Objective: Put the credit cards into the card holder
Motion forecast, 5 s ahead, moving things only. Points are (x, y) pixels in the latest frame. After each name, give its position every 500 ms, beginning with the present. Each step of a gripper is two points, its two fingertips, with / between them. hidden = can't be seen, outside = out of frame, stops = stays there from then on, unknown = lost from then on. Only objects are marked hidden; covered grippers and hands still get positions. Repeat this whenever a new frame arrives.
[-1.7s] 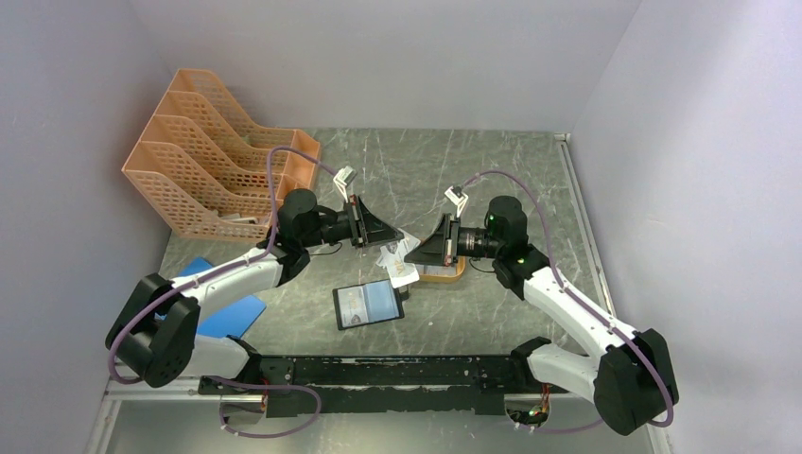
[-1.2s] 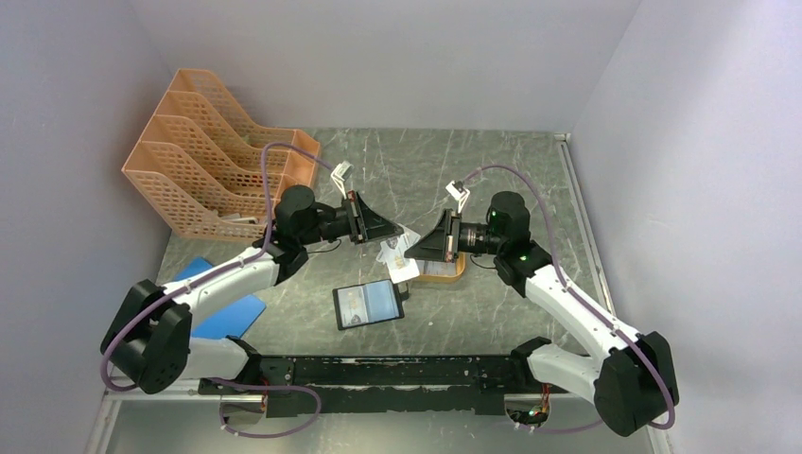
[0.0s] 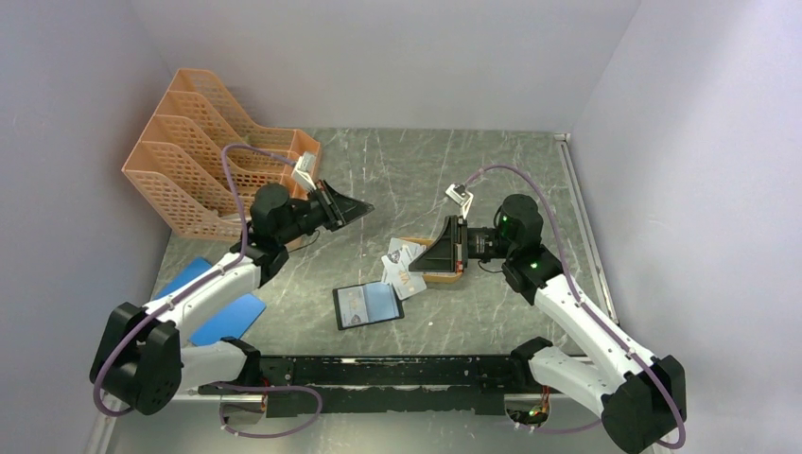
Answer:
silver credit card: (405, 278) (405, 279) (406, 280) (406, 280) (405, 275) (403, 271) (400, 269) (403, 269) (407, 271) (424, 253) (440, 235)
silver credit card: (402, 258) (403, 260) (404, 261) (405, 261) (403, 258) (400, 254) (398, 254) (398, 247) (399, 241) (407, 254) (415, 263)
robot's left gripper: (371, 206)/(371, 206) (378, 220)/(375, 221) (396, 235)/(394, 239) (403, 251)/(402, 253) (402, 252)/(402, 252) (396, 242)/(396, 242) (394, 243)/(394, 243) (400, 240)/(400, 240) (399, 233)/(399, 233) (405, 229)/(405, 229) (420, 250)/(421, 250)
robot's right gripper: (409, 266)/(409, 266) (411, 267)/(411, 267) (410, 267)/(410, 267) (410, 267)/(410, 267) (409, 267)/(409, 266) (411, 269)/(411, 268) (411, 270)/(411, 270) (414, 268)/(414, 268) (416, 271)/(416, 271) (432, 265)/(432, 265) (449, 243)/(449, 243)

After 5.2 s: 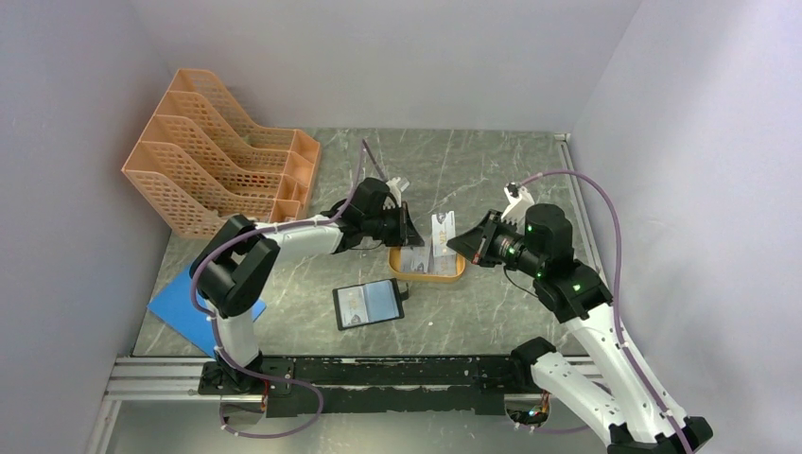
silver credit card: (442, 233) (437, 244) (432, 256) (425, 269) (418, 284) (421, 287) (415, 298) (405, 312) (402, 316) stops
robot's left gripper: (422, 245)/(423, 245) (414, 247)/(417, 247) (394, 242)/(412, 243) (374, 285)/(392, 292) (368, 297)/(390, 305) (367, 302)/(383, 308) (370, 303)/(371, 303) stops
robot's right gripper: (450, 241)/(450, 241) (449, 242)/(449, 242) (448, 245)/(448, 245) (426, 283)/(426, 283) (426, 296)/(426, 296) (428, 294)/(428, 294) (425, 295)/(425, 295) (408, 311)/(408, 311) (406, 322)/(406, 322) stops

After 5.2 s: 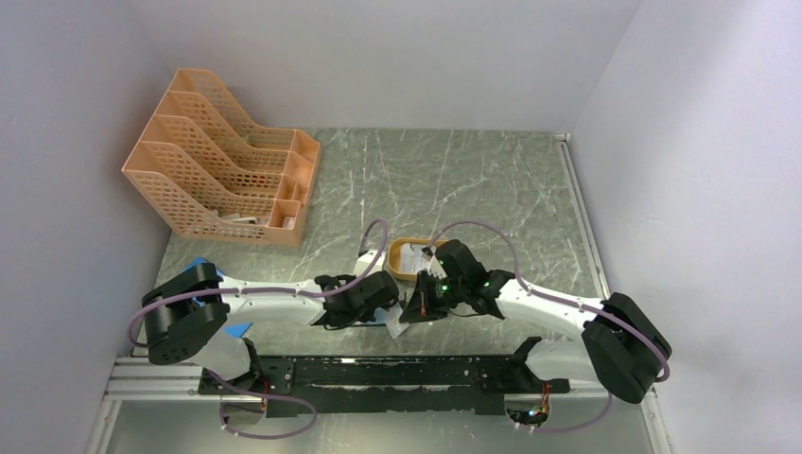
silver credit card: (397, 319) (393, 321) (384, 317) (375, 314) (372, 311) (370, 309) (369, 305) (370, 301) (372, 299) (364, 300) (358, 302)
robot's left gripper: (365, 306)/(366, 306) (361, 303)/(369, 305) (356, 290)/(367, 292) (350, 296)/(359, 297) (330, 302)/(334, 303) (318, 312)/(321, 311) (329, 312)/(332, 312) stops
robot's right gripper: (401, 320)/(401, 320) (397, 322)/(397, 322) (382, 316)/(383, 316) (372, 320)/(372, 320) (374, 313)/(374, 313) (375, 313)/(375, 313) (372, 310)/(373, 310) (376, 305)/(376, 305) (375, 305)/(375, 305) (370, 308)/(370, 308) (365, 309)/(368, 310)

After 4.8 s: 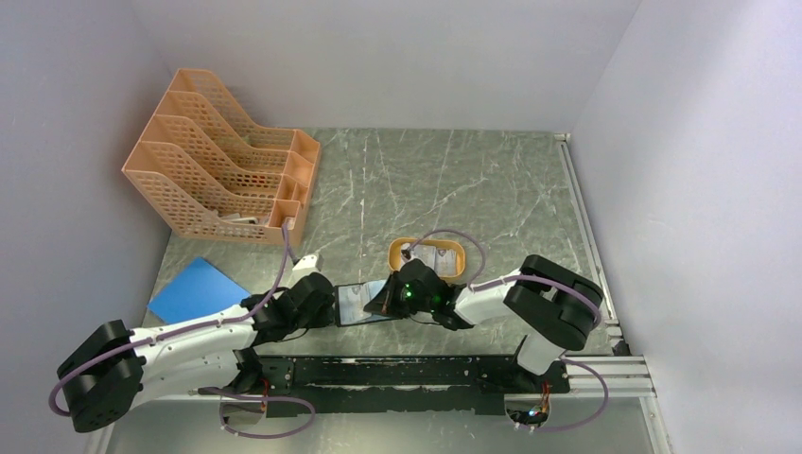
robot's left gripper: (331, 313)/(333, 313) (333, 314)/(336, 313) (334, 314)/(336, 314) (329, 316)/(331, 316) (326, 315)/(329, 315) (323, 288)/(332, 287) (328, 286)/(337, 286) stops
robot's right gripper: (366, 309)/(366, 309) (360, 308)/(372, 312) (351, 310)/(364, 311) (355, 308)/(371, 309) (354, 311)/(367, 311) (391, 246)/(410, 250) (425, 250)/(443, 257) (424, 257)/(438, 264) (427, 258)/(431, 260) (430, 255)/(431, 255) (434, 252)/(435, 253)

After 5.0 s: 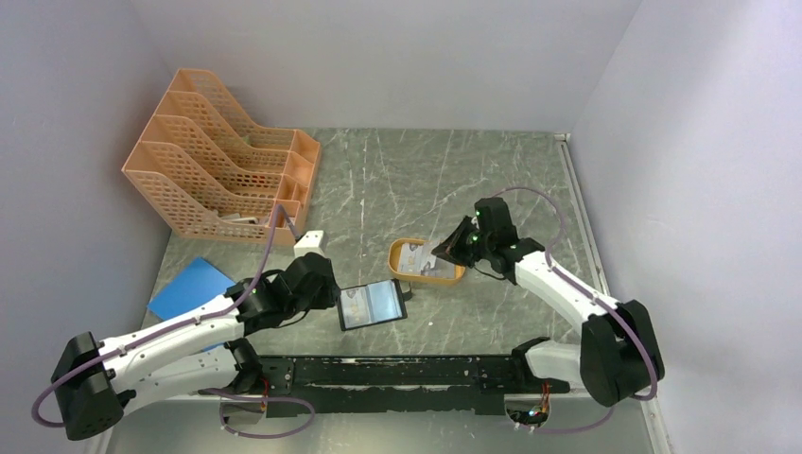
silver credit card: (422, 256) (422, 253) (412, 273) (401, 313) (391, 318) (384, 321) (387, 319) (391, 317) (394, 321) (390, 325) (383, 322)
robot's left gripper: (330, 289)/(338, 289) (330, 286)/(338, 286) (342, 290)/(354, 291) (346, 303)/(359, 305) (348, 301)/(362, 303) (355, 303)/(367, 305) (360, 304)/(362, 304) (359, 303)/(359, 303) stops
robot's right gripper: (434, 251)/(434, 251) (432, 249)/(432, 249) (418, 272)/(418, 272) (405, 308)/(405, 308) (397, 313)/(397, 313) (389, 316)/(389, 316) (393, 315)/(393, 315) (401, 309)/(401, 309) (396, 317)/(396, 317) (395, 320)/(395, 320) (387, 317)/(387, 317)

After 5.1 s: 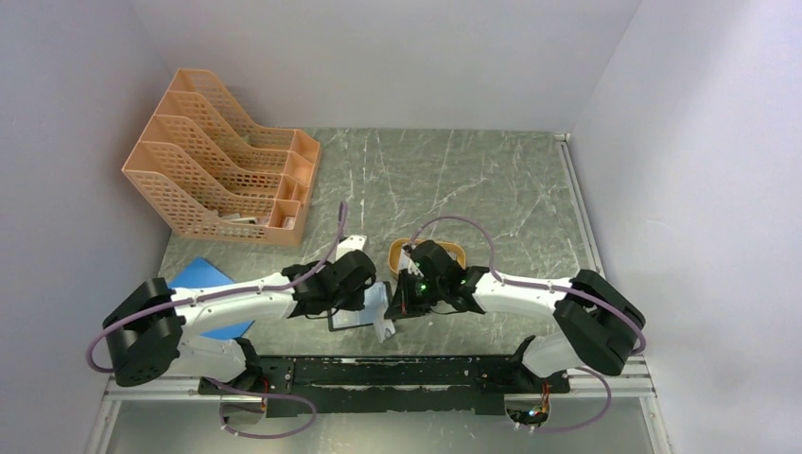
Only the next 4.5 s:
silver credit card: (382, 321) (369, 316) (365, 312) (363, 306) (363, 304) (363, 304) (359, 303) (357, 304) (353, 305) (351, 307)
robot's left gripper: (355, 297)/(363, 298) (345, 288)/(354, 289) (343, 297)/(346, 297) (319, 305)/(322, 305) (318, 313)/(320, 312) (320, 312)/(322, 312) (321, 311)/(323, 311) stops
robot's right gripper: (386, 316)/(386, 316) (372, 310)/(372, 310) (370, 307)/(370, 307) (370, 300)/(370, 300) (367, 299)/(367, 299) (366, 300)/(366, 300) (363, 299)/(363, 299) (363, 299)/(363, 299) (359, 302)/(359, 302) (352, 305)/(359, 306)

